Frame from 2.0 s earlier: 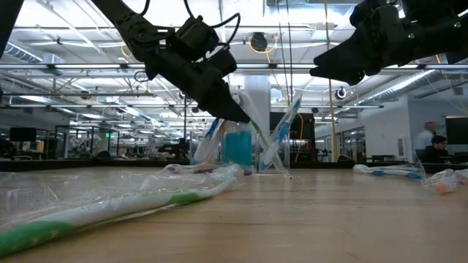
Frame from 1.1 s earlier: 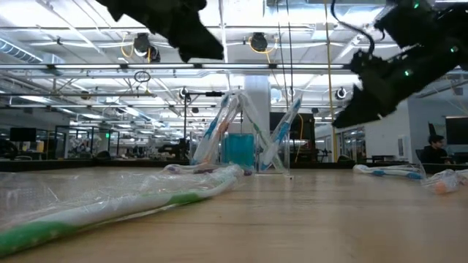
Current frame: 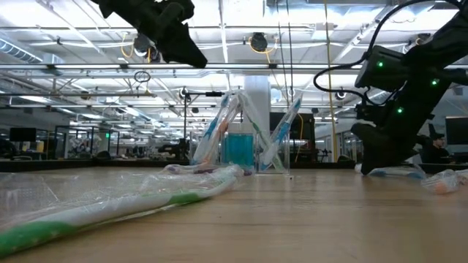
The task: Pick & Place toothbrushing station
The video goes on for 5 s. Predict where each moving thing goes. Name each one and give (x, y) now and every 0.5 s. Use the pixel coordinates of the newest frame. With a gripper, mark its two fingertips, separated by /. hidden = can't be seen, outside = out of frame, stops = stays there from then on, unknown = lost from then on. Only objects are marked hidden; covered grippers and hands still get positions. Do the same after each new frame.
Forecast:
wrapped blue toothbrush: (389, 171) (391, 171) (371, 148) (329, 111) (286, 81) (262, 92) (260, 116) (261, 123) stops
clear toothbrush holder: (241, 153) (241, 153) (241, 153) (241, 153) (241, 153) (241, 153) (243, 153) (247, 153) stops
robot's left gripper: (205, 67)/(206, 63) (205, 66)/(207, 62) (201, 72)/(202, 68) (188, 41)/(190, 37) (179, 46)/(183, 43) (179, 47)/(183, 45) (177, 50)/(180, 47) (172, 56)/(175, 54) (171, 57)/(174, 55) (173, 54)/(176, 52) (173, 54)/(176, 52)
robot's right gripper: (366, 176)/(379, 175) (368, 174)/(371, 174) (356, 159)/(356, 159) (306, 62)/(306, 62) (276, 49)/(276, 49) (244, 62)/(245, 62) (243, 94)/(243, 94) (247, 102)/(250, 102) (247, 91)/(255, 94) (230, 95)/(240, 97) (235, 106)/(245, 106)

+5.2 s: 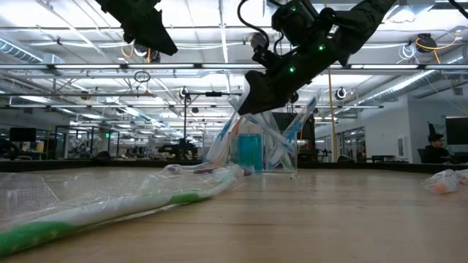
wrapped blue toothbrush: (262, 124) (261, 123) (260, 115) (278, 92) (283, 91) (276, 108) (278, 122) (279, 126) stops
robot's left gripper: (173, 54)/(176, 52) (173, 54)/(176, 52) (173, 54)/(176, 52) (172, 56)/(175, 54) (183, 42)/(186, 39) (188, 50)/(191, 48) (186, 53)/(188, 51) (185, 53)/(188, 52) (174, 72)/(178, 68) (177, 106)/(176, 103) (196, 140)/(195, 142)
robot's right gripper: (240, 112)/(250, 112) (243, 113)/(248, 113) (242, 102)/(242, 102) (265, 69)/(265, 69) (273, 61)/(273, 61) (268, 90)/(268, 90) (274, 100)/(274, 100) (277, 113)/(278, 113) (274, 95)/(281, 96) (287, 46)/(294, 52) (295, 52)/(301, 56)

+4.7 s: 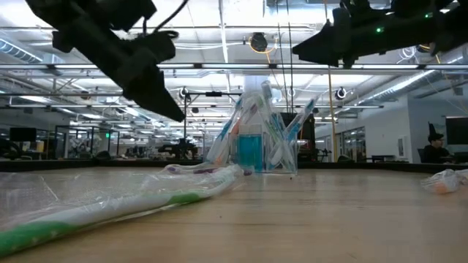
wrapped purple toothbrush: (208, 169) (208, 169) (207, 170) (206, 170) (208, 126) (209, 86) (201, 88) (206, 103) (218, 121) (225, 127) (225, 127)
robot's left gripper: (184, 119)/(184, 117) (195, 143)/(195, 145) (189, 171)/(187, 173) (181, 180)/(179, 181) (176, 141)/(175, 142) (192, 72)/(191, 73) (193, 67)/(192, 68) (203, 83)/(202, 83) (220, 103)/(214, 107) (228, 99)/(221, 104) (231, 92)/(224, 98)
robot's right gripper: (293, 51)/(299, 57) (295, 54)/(301, 58) (294, 59)/(301, 62) (292, 57)/(298, 62) (292, 58)/(298, 62) (292, 57)/(298, 63) (292, 62)/(298, 69) (292, 62)/(298, 69) (293, 64)/(298, 70) stops

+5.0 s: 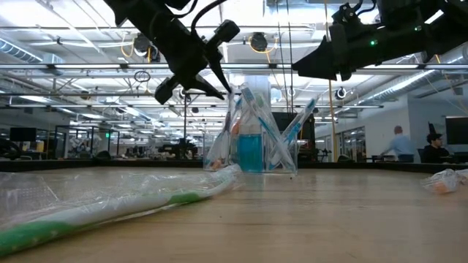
wrapped orange toothbrush: (448, 181) (448, 181) (448, 181) (448, 181) (448, 181) (448, 181) (434, 180) (380, 125) (322, 80) (294, 81) (292, 109)
robot's left gripper: (231, 91)/(224, 97) (225, 46)/(220, 53) (192, 27)/(190, 27) (183, 39)/(183, 38) (185, 33)/(185, 32) (185, 35)/(184, 34) (185, 35)/(184, 34) (185, 34)/(184, 34) (185, 34)/(184, 34) (185, 34)/(184, 34) (184, 38)/(183, 37)
robot's right gripper: (293, 67)/(299, 73) (293, 67)/(299, 74) (297, 50)/(294, 62) (331, 30)/(315, 54) (428, 93)/(393, 105) outside/(433, 175) outside/(452, 195) (427, 166)/(424, 165) (317, 40)/(316, 38) (304, 70)/(303, 69) (305, 91)/(305, 91)

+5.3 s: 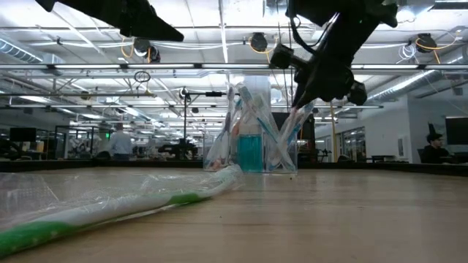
wrapped green toothbrush: (117, 207) (117, 207) (117, 207) (117, 207) (117, 207) (117, 207) (117, 207) (117, 207) (118, 207) (120, 207) (136, 159)
robot's left gripper: (184, 38)/(183, 37) (183, 39)/(182, 38) (183, 39)/(182, 38) (183, 36)/(182, 34) (179, 34)/(175, 25) (207, 68)/(205, 56) (202, 116)/(199, 104) (191, 111)/(191, 95) (199, 180)/(208, 161) (216, 194)/(224, 180) (228, 186)/(229, 182)
robot's right gripper: (298, 106)/(297, 105) (289, 113)/(286, 112) (287, 113)/(277, 104) (294, 108)/(285, 98) (291, 87)/(285, 85) (287, 66)/(281, 65) (283, 58)/(276, 55) (267, 47)/(264, 42) (264, 47)/(260, 43) stops

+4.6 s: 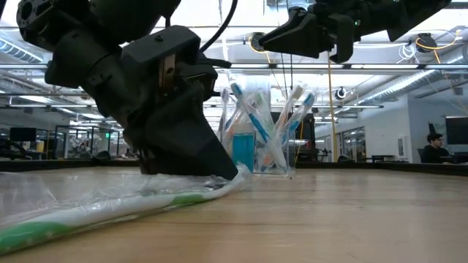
wrapped green toothbrush: (121, 207) (140, 147) (164, 87) (203, 45) (227, 79) (216, 92) (216, 116) (215, 126) stops
robot's left gripper: (217, 193)/(223, 181) (229, 179)/(230, 177) (216, 70)/(216, 69) (218, 26)/(218, 26) (231, 67)/(231, 67) (221, 71)/(221, 71) (224, 93)/(224, 93) (226, 100)/(226, 100) (214, 104)/(221, 105) (199, 81)/(212, 83) (208, 60)/(216, 54)
robot's right gripper: (264, 45)/(260, 41) (264, 44)/(260, 42) (276, 68)/(270, 66) (308, 112)/(301, 113) (345, 144)/(338, 146) (344, 118)/(335, 124) (340, 113)/(330, 118) (339, 113)/(328, 116) (339, 113)/(328, 116) (326, 89)/(315, 94) outside

